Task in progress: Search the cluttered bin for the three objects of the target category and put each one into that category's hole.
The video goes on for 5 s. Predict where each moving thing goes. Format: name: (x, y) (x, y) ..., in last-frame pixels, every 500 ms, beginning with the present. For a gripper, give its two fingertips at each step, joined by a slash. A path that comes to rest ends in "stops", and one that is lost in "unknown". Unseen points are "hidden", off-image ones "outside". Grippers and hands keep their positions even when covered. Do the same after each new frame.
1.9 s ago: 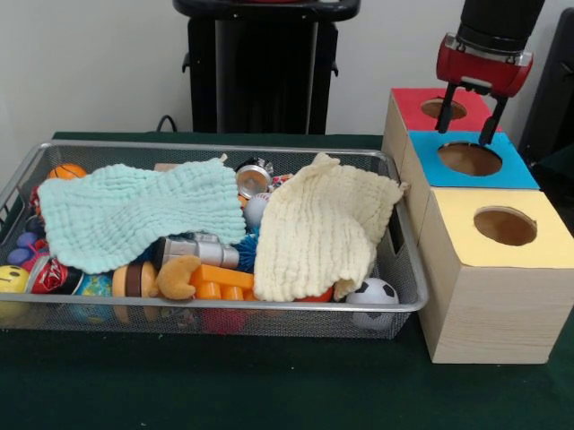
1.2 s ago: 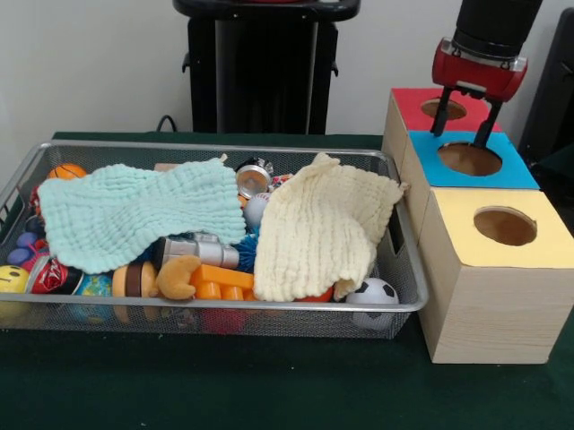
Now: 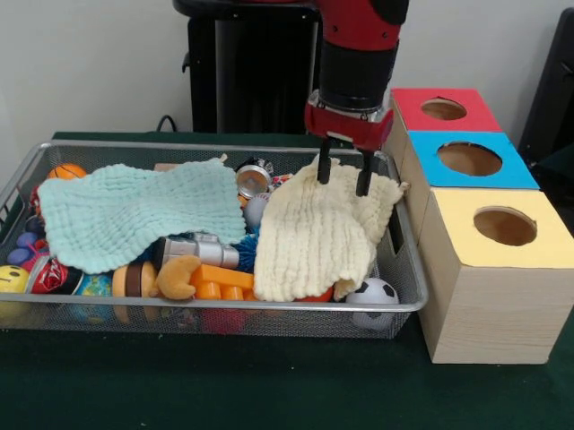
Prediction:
gripper: (350, 190)/(322, 181) (369, 207)/(341, 201) (362, 216)/(335, 211) (359, 210)/(332, 206) (351, 183)/(323, 179) (342, 125)/(313, 120) (312, 103)/(283, 98) (261, 125)/(233, 120) (246, 143)/(218, 138) (242, 167)/(214, 162) (235, 202)/(207, 198)

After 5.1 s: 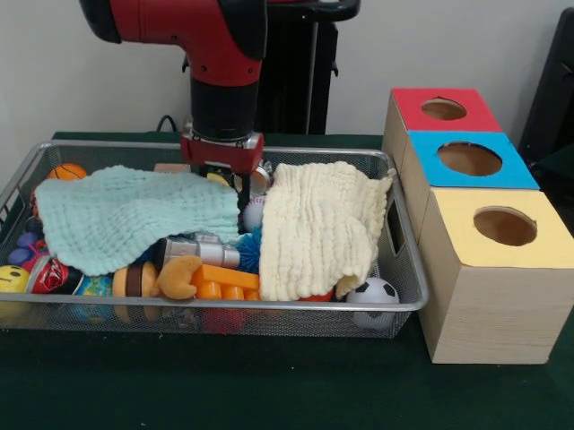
mint green cloth: (134, 215) (140, 215) (140, 215) (140, 215) (141, 215) (143, 214) (145, 213) stops
pale yellow cloth: (321, 228) (321, 228) (321, 228) (321, 228) (321, 228) (321, 228) (322, 229) (329, 233) (340, 237) (339, 239) (334, 239)
white baseball: (264, 214) (265, 214) (265, 214) (265, 214) (267, 214) (270, 213) (275, 211) (289, 212) (307, 207) (297, 206) (275, 209)
gripper: (233, 215)/(204, 211) (223, 229)/(223, 228) (223, 229)/(223, 229) (223, 228)/(223, 228) (230, 222)/(230, 222) (239, 197)/(239, 197) (250, 189)/(250, 189) (282, 189)/(282, 189) (322, 187)/(322, 187) (351, 187)/(342, 185) (362, 190)/(331, 185)

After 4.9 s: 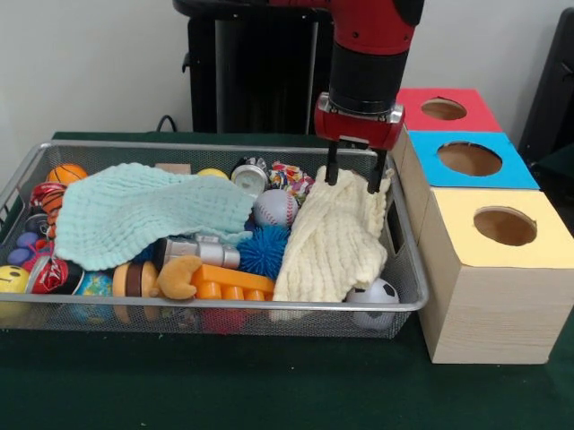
gripper: (362, 189)/(331, 184) (360, 191)/(330, 186) (349, 191)/(323, 186) (314, 190)/(314, 190) (309, 192)/(291, 188) (310, 195)/(280, 187) (299, 198)/(270, 190) (229, 197)/(201, 188) (171, 195)/(145, 186) (177, 203)/(151, 196) (189, 208)/(162, 201)

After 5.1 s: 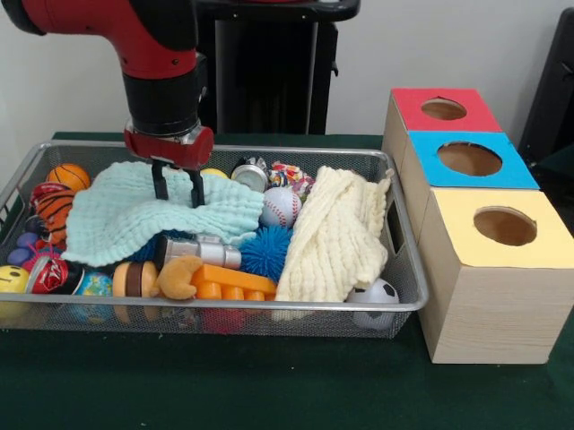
mint green cloth: (158, 210) (162, 209) (162, 209) (172, 208) (199, 200) (221, 194) (252, 197) (287, 201) (298, 208) (293, 213) (291, 201)
gripper: (189, 209)/(163, 203) (183, 211)/(183, 211) (183, 211)/(183, 211) (201, 205)/(201, 205) (230, 181)/(230, 181) (257, 160)/(257, 160) (298, 156)/(298, 156) (340, 152)/(340, 152) (343, 167)/(343, 167) (328, 204)/(327, 204) (336, 198)/(308, 194)

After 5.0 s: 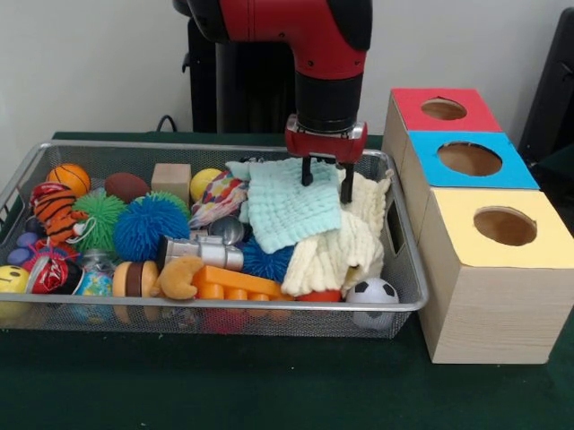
wooden cube: (171, 183) (171, 183) (171, 183) (171, 183) (171, 183) (171, 183) (159, 186) (138, 192) (129, 193) (129, 193) (134, 191)
brown toy football: (126, 188) (126, 188) (126, 188) (126, 188) (126, 188) (126, 188) (113, 189) (92, 188) (84, 186) (84, 186) (89, 183)
striped tiger toy: (59, 216) (59, 216) (59, 216) (59, 216) (59, 216) (59, 216) (54, 219) (45, 224) stops
gripper: (336, 199)/(308, 196) (332, 198)/(304, 194) (304, 156)/(276, 151) (271, 91)/(243, 82) (239, 113)/(212, 104) (210, 157)/(183, 149) (173, 177)/(148, 169) (146, 186)/(120, 178) (139, 188)/(113, 181) stops

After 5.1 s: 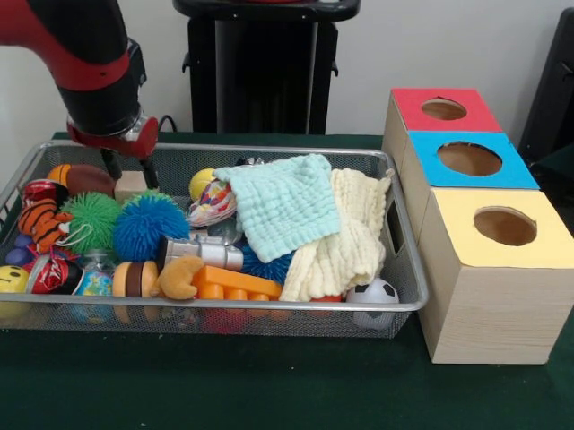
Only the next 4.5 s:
gripper: (143, 185)/(116, 179) (158, 157)/(127, 150) (176, 164)/(143, 158) (155, 219)/(120, 212) (115, 279)/(80, 271) (107, 300)/(71, 294) stops

